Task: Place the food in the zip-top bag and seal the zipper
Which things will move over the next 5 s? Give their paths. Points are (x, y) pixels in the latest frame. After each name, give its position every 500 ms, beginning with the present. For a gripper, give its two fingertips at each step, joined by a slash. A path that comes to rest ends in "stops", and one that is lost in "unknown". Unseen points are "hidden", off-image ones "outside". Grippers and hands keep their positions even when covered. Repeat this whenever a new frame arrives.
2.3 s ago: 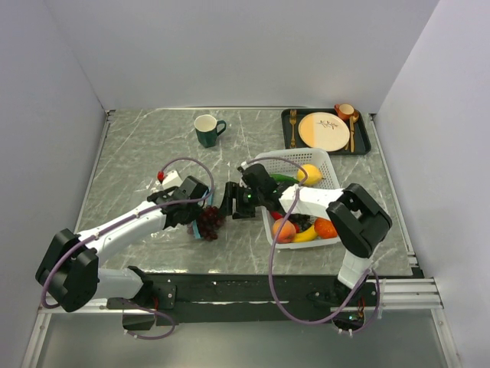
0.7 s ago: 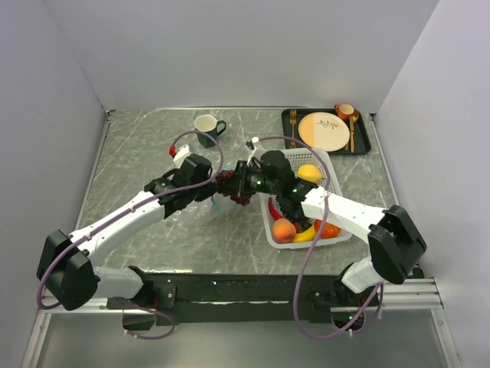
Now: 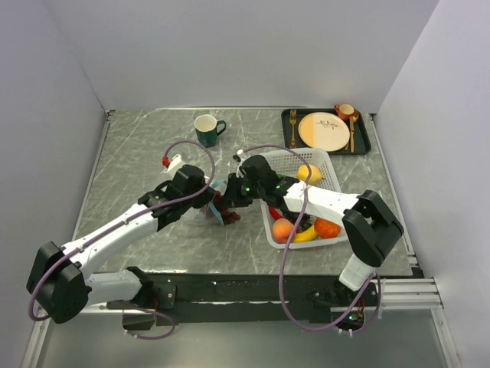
clear zip-top bag with blue zipper: (195, 207) (195, 207) (195, 207) (195, 207) (195, 207) (199, 206) (207, 198) (202, 186) (198, 187) (194, 192) (194, 197)
red grape bunch: (222, 209) (222, 209) (222, 209) (221, 209) (221, 209) (222, 209) (219, 203) (195, 194) (189, 198) (189, 203) (183, 208)
robot's left gripper: (214, 192)/(214, 191) (210, 195)/(210, 194) (207, 197)/(207, 197) (207, 197)/(207, 197) (207, 197)/(208, 197) (208, 198)/(208, 198) (198, 195)/(199, 195) (186, 165)/(187, 165) (186, 178)/(186, 178) (172, 179)/(172, 178) (177, 182)/(177, 182)
robot's right gripper: (219, 205)/(221, 205) (212, 209)/(225, 208) (223, 199)/(236, 198) (228, 197)/(238, 198) (222, 197)/(231, 198) (227, 195)/(227, 195) (228, 174)/(228, 174) (225, 167)/(225, 167) (227, 173)/(227, 173) (210, 167)/(210, 167) (214, 181)/(215, 181)

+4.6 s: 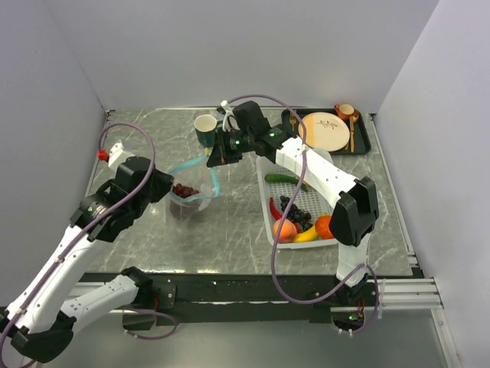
clear zip-top bag with blue zipper: (191, 190) (194, 197) (197, 205) stops
red grape bunch: (185, 201) (182, 209) (180, 216) stops
black grape bunch: (296, 213) (296, 213) (296, 213) (296, 213) (296, 213) (297, 213) (298, 204) (285, 185) (248, 179) (223, 184) (219, 198)
robot's left gripper: (170, 177)/(170, 177) (181, 184)/(181, 184) (192, 182)/(192, 182) (198, 183)/(198, 183) (199, 183)/(199, 183) (199, 185)/(199, 185) (199, 186)/(199, 186) (199, 186)/(199, 186) (201, 186)/(201, 186) (199, 185)/(199, 184) (198, 181)/(198, 181)
robot's right gripper: (209, 165)/(209, 165) (217, 184)/(218, 184) (251, 162)/(266, 162) (286, 206)/(303, 206) (288, 209)/(305, 208) (286, 211)/(297, 211) (290, 196)/(296, 197) (278, 182)/(282, 183) (236, 169)/(239, 170) (210, 181)/(213, 181) (207, 197)/(210, 197)

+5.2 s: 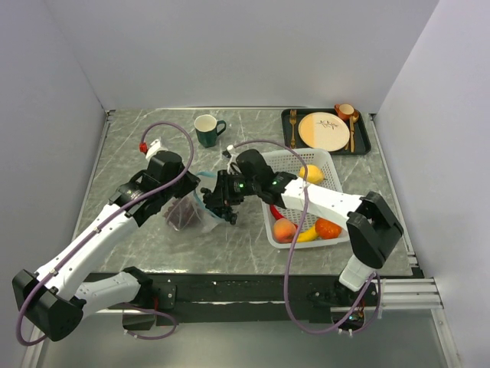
black grape bunch: (218, 206) (217, 196) (211, 204) stops
peach: (284, 231) (284, 231) (284, 231) (284, 231) (284, 231) (284, 231) (285, 230) (284, 218) (261, 190) (227, 194) (220, 201)
robot's right gripper: (207, 204)/(211, 204) (199, 189)/(208, 188) (210, 195)/(228, 192) (262, 182)/(283, 184) (278, 212)/(302, 213) (276, 224)/(298, 225) (276, 229)/(292, 229) (275, 213)/(293, 213) (255, 181)/(270, 183) (218, 191)/(233, 190) (221, 189)/(241, 189)

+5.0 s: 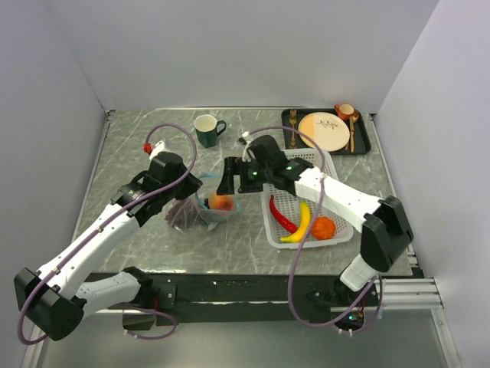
peach: (220, 202) (208, 194) stops
yellow pear: hidden hidden (310, 175) (309, 175) (309, 174) (307, 173) (305, 174) (301, 170) (268, 177) (229, 187) (218, 200)
robot's right gripper: (218, 191)/(238, 190) (273, 175)/(296, 179) (291, 169)/(315, 175) (300, 175)/(323, 182) (301, 170)/(323, 179) (299, 170)/(320, 178) (297, 171)/(315, 178) (296, 170)/(314, 176) (263, 178)/(282, 181) (223, 189)/(241, 187) (209, 201)/(231, 196)

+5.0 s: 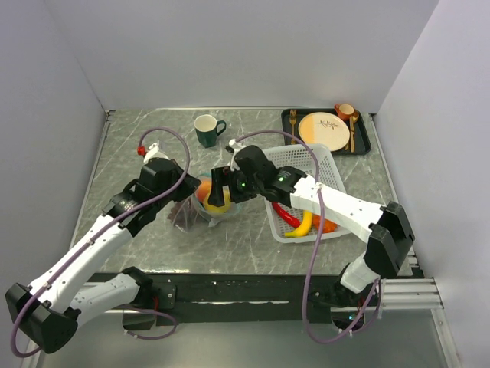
peach: (206, 192) (205, 192) (201, 196) (199, 198) (198, 197) (197, 197) (197, 197) (197, 196) (199, 195) stops
yellow pear: (217, 201) (219, 202) (219, 208) (218, 212) (217, 210) (216, 208) (216, 208) (217, 208) (219, 204) (218, 201) (221, 200)
small orange pumpkin: (325, 221) (325, 221) (325, 221) (325, 221) (325, 220) (322, 218) (306, 201) (257, 197) (229, 207) (222, 204) (229, 210)
robot's left gripper: (198, 181)/(199, 181) (197, 181)/(197, 181) (188, 176)/(188, 176) (200, 181)/(200, 181) (197, 178)/(197, 178) (196, 178)/(196, 178) (197, 178)/(198, 178) (203, 179)/(203, 179) (207, 176)/(208, 176) (206, 174)/(206, 174) (196, 171)/(198, 169)
robot's right gripper: (210, 200)/(232, 195) (267, 172)/(293, 175) (290, 198)/(316, 202) (313, 202)/(339, 209) (316, 214)/(341, 222) (314, 213)/(335, 220) (301, 190)/(321, 197) (243, 183)/(261, 183) (214, 203)/(233, 199) (206, 201)/(225, 195) (211, 195)/(234, 187)

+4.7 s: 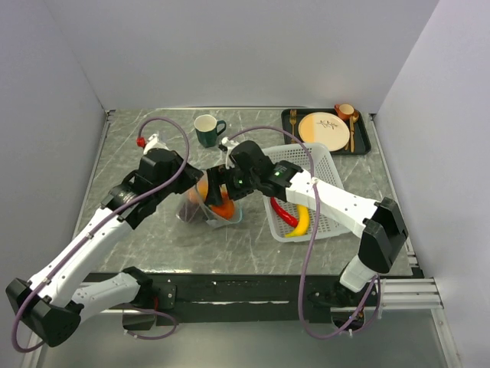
clear zip-top bag with blue zipper: (208, 202) (214, 207) (218, 211) (218, 211) (218, 210) (215, 207) (212, 205) (212, 205) (217, 190) (190, 187) (185, 194)
black grape bunch: (212, 212) (216, 215) (220, 217) (220, 217) (220, 217) (218, 214) (216, 212) (216, 212) hidden hidden (196, 205)
peach: (199, 191) (202, 196) (205, 200) (205, 201) (205, 201) (201, 199) (198, 198) (198, 198) (210, 195) (172, 206) (171, 218)
yellow pear: (217, 199) (223, 201) (228, 203) (228, 204) (228, 203) (224, 201) (220, 200) (220, 200) (221, 181) (187, 183) (178, 190)
small orange pumpkin: (223, 207) (235, 212) (244, 216) (244, 216) (243, 216) (236, 215) (232, 214) (232, 215) (220, 199) (193, 195) (197, 189)
robot's left gripper: (200, 174)/(202, 172) (195, 171)/(198, 169) (211, 178)/(223, 172) (224, 190)/(238, 187) (228, 198)/(238, 198) (219, 192)/(219, 192) (204, 188)/(205, 188) (205, 188)/(205, 188) (197, 182)/(197, 182) (166, 177)/(166, 177) (162, 173)/(162, 173)
robot's right gripper: (207, 201)/(228, 193) (229, 186)/(253, 181) (256, 203)/(276, 203) (284, 183)/(305, 189) (281, 186)/(302, 192) (263, 189)/(281, 192) (240, 195)/(250, 196) (236, 200)/(243, 200) (227, 172)/(227, 172) (207, 160)/(207, 160) (212, 170)/(212, 170)

